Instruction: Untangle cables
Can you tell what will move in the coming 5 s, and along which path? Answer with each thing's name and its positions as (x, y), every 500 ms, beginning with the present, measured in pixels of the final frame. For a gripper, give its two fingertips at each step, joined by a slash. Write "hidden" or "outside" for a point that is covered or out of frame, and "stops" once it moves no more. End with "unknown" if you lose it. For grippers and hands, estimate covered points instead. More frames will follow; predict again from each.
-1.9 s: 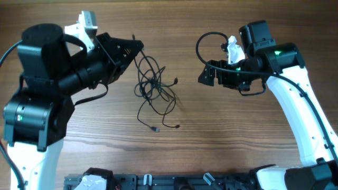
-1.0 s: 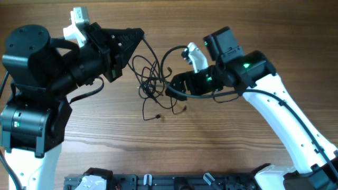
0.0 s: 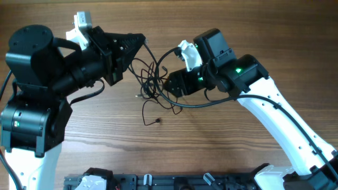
tangled black cables: (152, 85) (149, 85) (148, 87) (147, 89) (147, 83) (145, 72) (147, 64) (147, 59) (151, 59) (155, 90) (180, 86)
robot's left gripper: (143, 38)/(143, 37) (143, 38)/(143, 37) (143, 37)/(143, 37) (139, 47)/(139, 46) (133, 35)/(133, 35) (132, 24)/(132, 24) (132, 16)/(132, 15) (132, 11)/(132, 11) (129, 28)/(129, 27) (93, 82)/(93, 82) (94, 83)/(94, 83)
robot's right gripper: (164, 87)/(182, 79) (158, 80)/(176, 66) (157, 74)/(162, 70) (165, 78)/(166, 78) (157, 102)/(172, 94) (149, 106)/(163, 94) (153, 92)/(170, 78) (159, 81)/(159, 80) (162, 84)/(162, 84) (177, 87)/(177, 87) (234, 78)/(234, 78)

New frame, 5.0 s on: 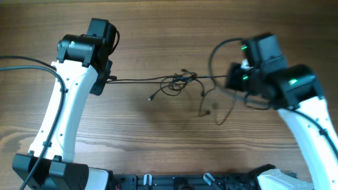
tangled black cables: (180, 86) (148, 103) (143, 104) stops
robot's left gripper: (94, 83)/(94, 83) (70, 87)/(70, 87) (75, 78)/(75, 77) (88, 86)/(104, 63) (114, 86)/(137, 71) (112, 106)/(130, 97) (112, 108)/(126, 100) (114, 104)/(126, 96) (113, 106)/(126, 99) stops
robot's right gripper: (234, 78)/(234, 78) (293, 77)/(293, 77) (289, 71)/(297, 80) (259, 66)/(279, 81) (233, 70)/(256, 79) (225, 71)/(248, 78) (225, 68)/(248, 75) stops

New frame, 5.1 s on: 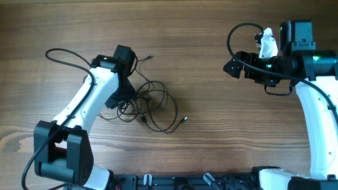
tangled black cables: (145, 104) (145, 104) (145, 104) (145, 104) (145, 104) (145, 104) (145, 104) (148, 102) (157, 98) (161, 92) (162, 90)
robot's left gripper: (114, 105)/(122, 101) (118, 105)/(125, 102) (116, 105)/(123, 102) (112, 106)/(119, 103) (107, 106)/(115, 103) (110, 104)/(117, 102) (113, 107)/(118, 105) (120, 107)/(120, 107) (142, 71)/(143, 71) (152, 65)/(152, 65) (156, 60)/(156, 60)
robot's right gripper: (225, 68)/(248, 75) (225, 68)/(248, 75) (225, 68)/(248, 75) (223, 69)/(245, 76) (222, 68)/(245, 76) (222, 68)/(245, 76) (222, 68)/(245, 75) (222, 68)/(245, 75) (207, 71)/(229, 76) (178, 79)/(201, 79) (164, 78)/(187, 80)

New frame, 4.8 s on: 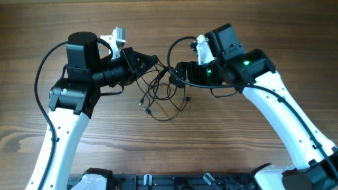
tangled black cables: (162, 90) (162, 91) (162, 90) (170, 88) (177, 86) (179, 86) (180, 86) stops
robot's left gripper: (155, 60)/(155, 60) (156, 60)/(156, 60) (157, 60)/(157, 60) (156, 52)/(156, 52) (117, 47)/(117, 47) (100, 59)/(100, 59) (114, 87)/(117, 79) (144, 98)/(164, 84) (154, 97)/(168, 88) (172, 97)/(174, 96) (182, 86)/(182, 86)
robot's right gripper: (170, 80)/(193, 81) (160, 75)/(183, 79) (155, 69)/(177, 74) (164, 76)/(185, 82) (184, 72)/(206, 80) (198, 71)/(220, 80) (183, 73)/(204, 79) (183, 73)/(203, 80) (183, 73)/(203, 79) (183, 73)/(203, 79) (189, 76)/(211, 82)

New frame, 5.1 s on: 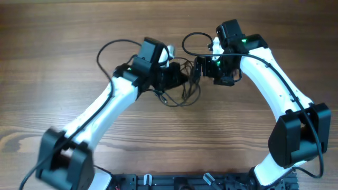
tangled black cables: (182, 84) (178, 88) (181, 91) (187, 94) (187, 94) (185, 92) (181, 86) (188, 94) (191, 98) (189, 98) (190, 105)
robot's left gripper: (187, 79)/(187, 79) (187, 68)/(187, 68) (138, 67)/(138, 67) (130, 70)/(131, 70) (125, 81)/(129, 76) (126, 85)/(132, 77) (136, 88)/(144, 80) (146, 77)/(153, 69) (161, 84)/(168, 77) (167, 85)/(174, 80) (171, 83)/(178, 77)
robot's right gripper: (191, 76)/(214, 82) (192, 84)/(213, 91) (200, 87)/(221, 96) (206, 78)/(226, 89) (199, 88)/(218, 91) (204, 94)/(204, 94) (188, 67)/(189, 67) (190, 78)/(190, 78) (189, 76)/(189, 75) (188, 79)/(188, 79) (189, 84)/(189, 84)

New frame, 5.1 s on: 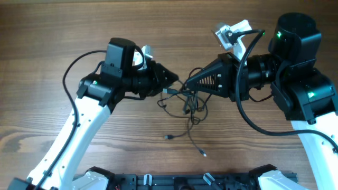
tangled black cables: (190, 106) (192, 106) (190, 105) (180, 105) (168, 105) (162, 102) (171, 93) (179, 83) (168, 87) (155, 92) (128, 94)
robot's left gripper: (173, 82)/(177, 78) (171, 80)/(174, 76) (168, 82)/(175, 71) (178, 82)/(183, 73) (163, 84)/(163, 84) (122, 94)/(122, 94) (124, 82)/(124, 82) (94, 68)/(94, 68) (105, 46)/(105, 46) (110, 43)/(110, 43) (111, 42)/(111, 42)
robot's right gripper: (189, 84)/(189, 84) (189, 85)/(189, 85) (189, 85)/(189, 85) (189, 84)/(189, 84) (188, 82)/(188, 82) (220, 63)/(220, 63) (264, 69)/(264, 69) (264, 69)/(264, 69) (234, 72)/(237, 72) (200, 75)/(209, 75) (160, 91)/(174, 86)

